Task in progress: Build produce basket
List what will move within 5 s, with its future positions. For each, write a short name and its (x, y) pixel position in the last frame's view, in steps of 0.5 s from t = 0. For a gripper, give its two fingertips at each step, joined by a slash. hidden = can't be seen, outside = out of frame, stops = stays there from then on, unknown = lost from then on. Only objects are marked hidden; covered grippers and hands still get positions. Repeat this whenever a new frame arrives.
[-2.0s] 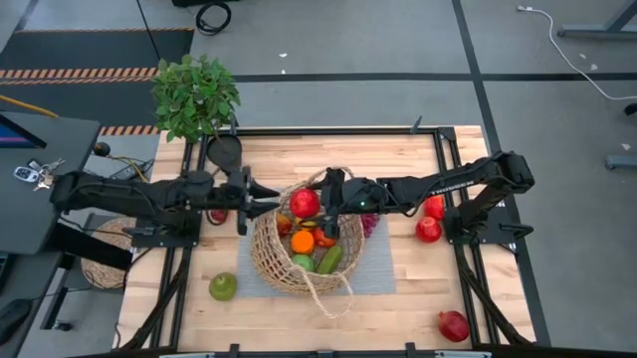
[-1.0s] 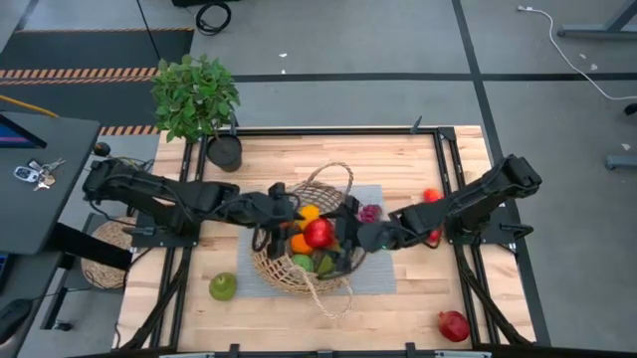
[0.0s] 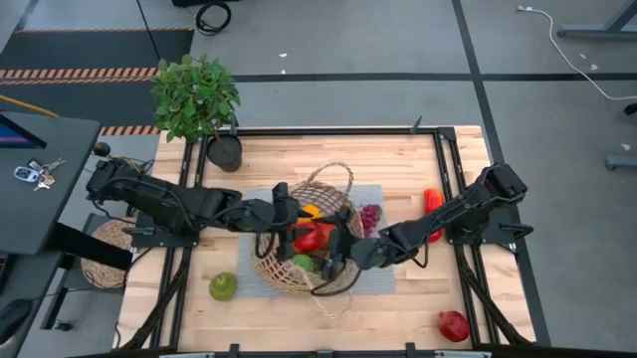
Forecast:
red pomegranate: (308, 237) (317, 245) (326, 253) (335, 261) stops
robot's left gripper: (312, 216)/(314, 228) (314, 221)/(315, 233) (280, 220)/(281, 230) (235, 204)/(239, 211) (220, 198)/(223, 203) (221, 191)/(223, 209) (223, 199)/(219, 218) (226, 203)/(220, 221) (224, 206)/(216, 223) (223, 205)/(214, 221) (220, 203)/(214, 217)
robot's right gripper: (301, 249)/(311, 219) (302, 250)/(313, 220) (327, 246)/(341, 214) (320, 248)/(327, 216) (317, 232)/(321, 203) (327, 223)/(332, 194) (334, 217)/(339, 188) stops

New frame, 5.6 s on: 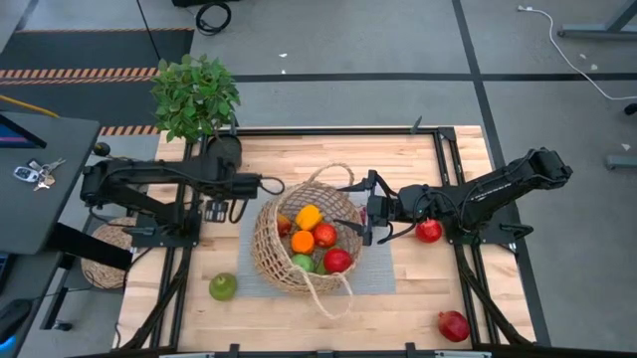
red-yellow apple: hidden hidden (272, 183) (284, 194) (304, 207) (313, 217) (317, 220) (321, 223) hidden hidden (290, 220)
robot's left gripper: (225, 182)/(222, 200) (247, 164)/(249, 184) (275, 171)/(275, 193) (284, 180)/(282, 204) (311, 196)/(305, 218) (321, 207)/(305, 214) (324, 205)/(309, 214) (326, 213)/(319, 231) (319, 223)/(307, 238) (322, 216)/(309, 238) (328, 195)/(320, 224)
robot's right gripper: (333, 220)/(336, 191) (333, 220)/(336, 191) (334, 218)/(337, 189) (366, 225)/(368, 195) (389, 214)/(392, 184) (384, 213)/(386, 186) (379, 212)/(382, 186) (381, 212)/(383, 187) (381, 215)/(382, 189) (381, 215)/(382, 189) (386, 210)/(389, 180)

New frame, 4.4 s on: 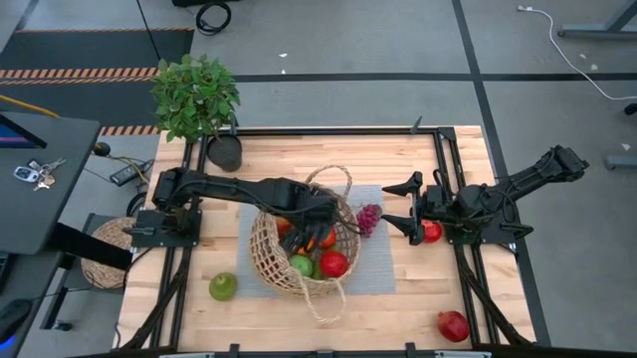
green pear: (223, 286) (223, 286) (223, 286) (223, 286) (223, 286) (223, 286) (223, 286) (223, 286) (224, 286) (232, 293) (249, 279)
robot's left gripper: (320, 218)/(307, 238) (330, 201)/(320, 228) (275, 193)/(278, 223) (241, 225)/(255, 251) (225, 261)/(241, 283) (214, 263)/(229, 284) (216, 269)/(232, 287) (220, 273)/(232, 288) (223, 277)/(232, 289) (232, 286)/(239, 300) (251, 271)/(258, 287)
robot's right gripper: (381, 215)/(382, 189) (384, 211)/(386, 183) (386, 209)/(390, 180) (389, 219)/(388, 188) (394, 231)/(387, 200) (395, 231)/(387, 200) (396, 234)/(386, 203) stops

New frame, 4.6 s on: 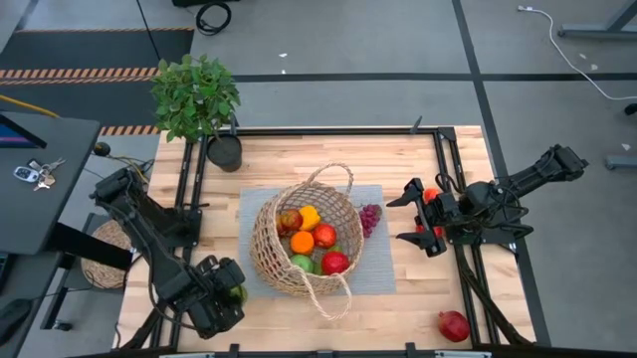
green pear: (234, 294) (253, 275) (271, 255) (291, 241) (307, 233) (314, 231) (317, 235) (325, 238) (332, 240) (332, 236) (332, 227)
robot's left gripper: (235, 284)/(242, 299) (256, 268)/(262, 284) (274, 240)/(280, 258) (292, 225)/(297, 243) (310, 219)/(308, 239) (326, 226)/(313, 234) (326, 224)/(314, 231) (335, 227)/(326, 243) (339, 233)/(331, 249) (332, 222)/(328, 238) (323, 214)/(320, 231)
robot's right gripper: (397, 235)/(387, 205) (397, 236)/(386, 206) (395, 238)/(385, 208) (395, 238)/(385, 208) (395, 243)/(384, 214) (392, 232)/(386, 202) (407, 215)/(400, 187) (402, 214)/(398, 185) stops

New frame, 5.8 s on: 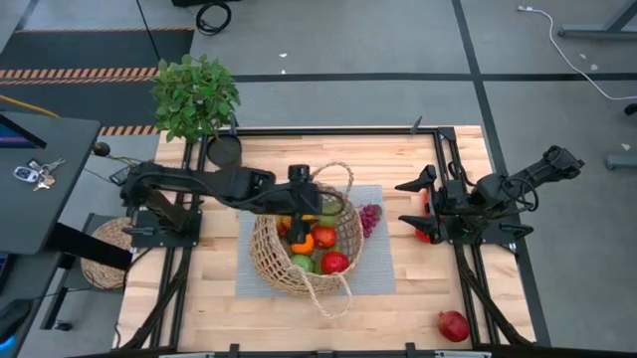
robot's left gripper: (319, 191)/(318, 217) (301, 194)/(302, 221) (276, 187)/(280, 213) (264, 185)/(269, 207) (250, 185)/(253, 204) (241, 184)/(244, 204) stops
robot's right gripper: (399, 217)/(395, 188) (397, 219)/(393, 190) (396, 220)/(392, 191) (392, 219)/(389, 190) (388, 221)/(385, 194) (397, 233)/(403, 212) (416, 237)/(418, 214) (428, 246)/(426, 220) (430, 244)/(425, 220) (436, 237)/(430, 217) (432, 237)/(429, 217)

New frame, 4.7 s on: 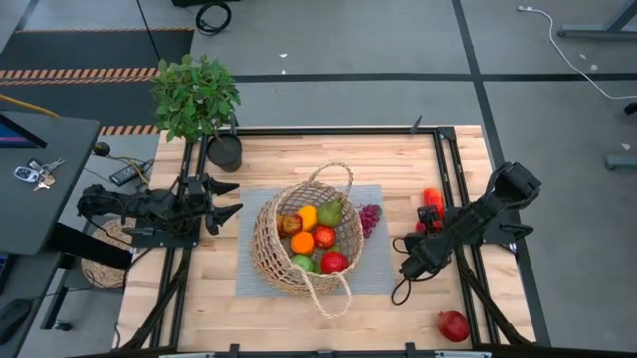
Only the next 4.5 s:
red pomegranate: (429, 230) (421, 225) (413, 219) (397, 217) (380, 215) (364, 212) (349, 209) (334, 208) (330, 213) (316, 224)
robot's right gripper: (435, 236)/(430, 217) (427, 234)/(426, 214) (417, 230)/(417, 208) (395, 227)/(398, 203) (372, 230)/(372, 203) (365, 229)/(364, 201) (349, 214)/(347, 191) (340, 205)/(329, 196) (336, 214)/(325, 202) (314, 249)/(308, 223)

